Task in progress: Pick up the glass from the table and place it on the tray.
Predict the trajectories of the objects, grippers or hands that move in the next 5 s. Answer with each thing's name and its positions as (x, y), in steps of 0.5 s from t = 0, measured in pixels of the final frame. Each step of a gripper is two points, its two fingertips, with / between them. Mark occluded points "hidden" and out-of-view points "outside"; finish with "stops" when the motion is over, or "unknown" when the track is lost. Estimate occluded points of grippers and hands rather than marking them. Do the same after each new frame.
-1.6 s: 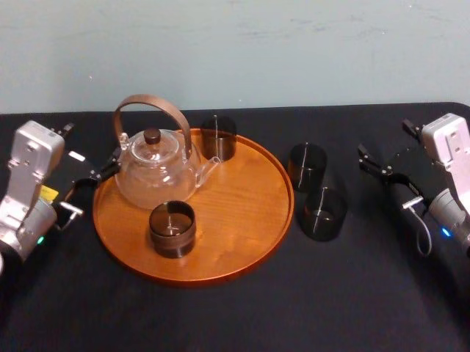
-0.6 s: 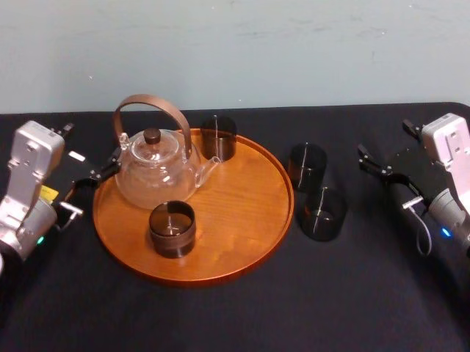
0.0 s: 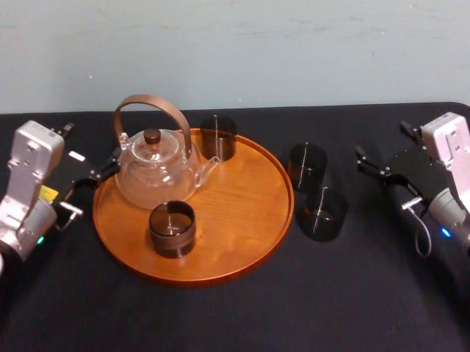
robot's right gripper: (360, 143)/(402, 122) (344, 166)/(382, 141) (326, 200)/(362, 172) (322, 208)/(358, 180) (324, 212)/(360, 185) (325, 217)/(360, 192) (325, 216)/(359, 192) (320, 209)/(354, 187) (312, 208)/(345, 186) (307, 212)/(340, 190) (306, 214)/(338, 192)

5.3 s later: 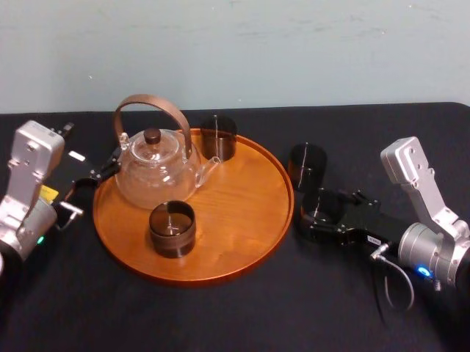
smoky glass cup: (321, 216) (320, 214) (319, 213) (311, 209) (293, 201) (274, 193) (257, 192) (246, 203) (244, 212) stops
robot's right gripper: (306, 214)/(338, 192) (307, 212)/(336, 192) (307, 212)/(336, 192) (304, 206)/(333, 184) (292, 194)/(321, 169) (264, 188)/(293, 162) (242, 192)/(270, 165) (232, 203)/(259, 176) (230, 212)/(257, 186) stops

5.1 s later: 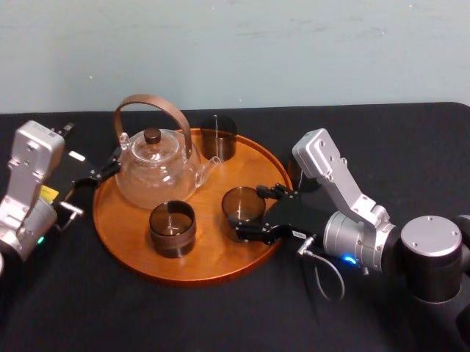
robot's right gripper: (229, 214)/(256, 188) (229, 216)/(259, 187) (236, 214)/(266, 184) (255, 210)/(287, 179) (304, 194)/(337, 168) (339, 171)/(373, 152) (333, 163)/(367, 146) (318, 167)/(351, 148) (312, 163)/(345, 144) (303, 155)/(335, 136) (295, 152)/(326, 134)

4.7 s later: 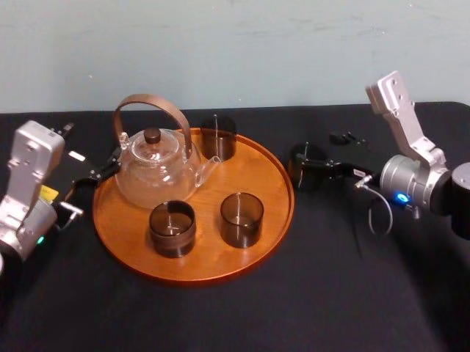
smoky glass cup: (307, 167) (307, 167) (307, 167) (307, 167) (307, 167) (305, 167) (305, 167) (306, 165) (306, 160) (303, 154) (292, 145)
robot's right gripper: (298, 153)/(330, 134) (294, 154)/(325, 135) (292, 158)/(323, 140) (292, 163)/(323, 145) (293, 163)/(324, 145) (294, 162)/(322, 146) (294, 162)/(322, 146) (295, 158)/(322, 142) (294, 152)/(322, 135) (291, 148)/(319, 131) (280, 138)/(308, 119)

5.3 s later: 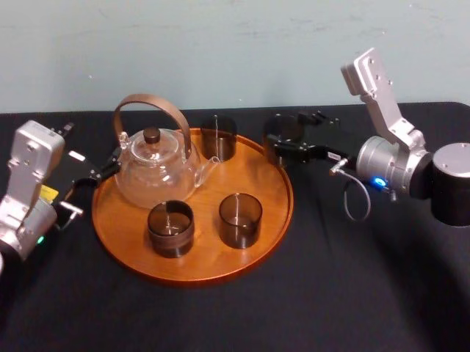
smoky glass cup: (283, 140) (271, 144) (262, 148) (259, 151) (257, 155) (256, 159) (255, 162) (255, 165) (256, 168) stops
robot's right gripper: (270, 133)/(298, 114) (257, 138)/(284, 118) (249, 142)/(275, 122) (245, 145)/(271, 125) (243, 148)/(269, 128) (241, 153)/(266, 132) (242, 155)/(267, 135) (243, 159)/(268, 138) (244, 162)/(268, 142) stops

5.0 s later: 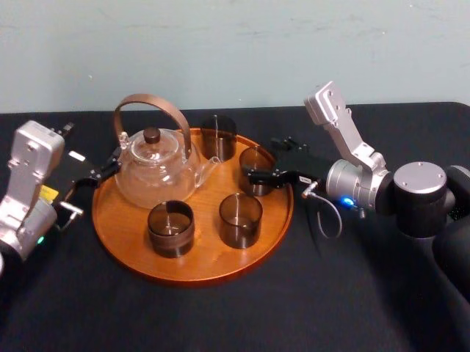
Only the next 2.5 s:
robot's right gripper: (242, 163)/(271, 140) (249, 152)/(278, 128) (272, 129)/(304, 103) (324, 135)/(360, 111) (356, 150)/(394, 130) (364, 153)/(403, 135)

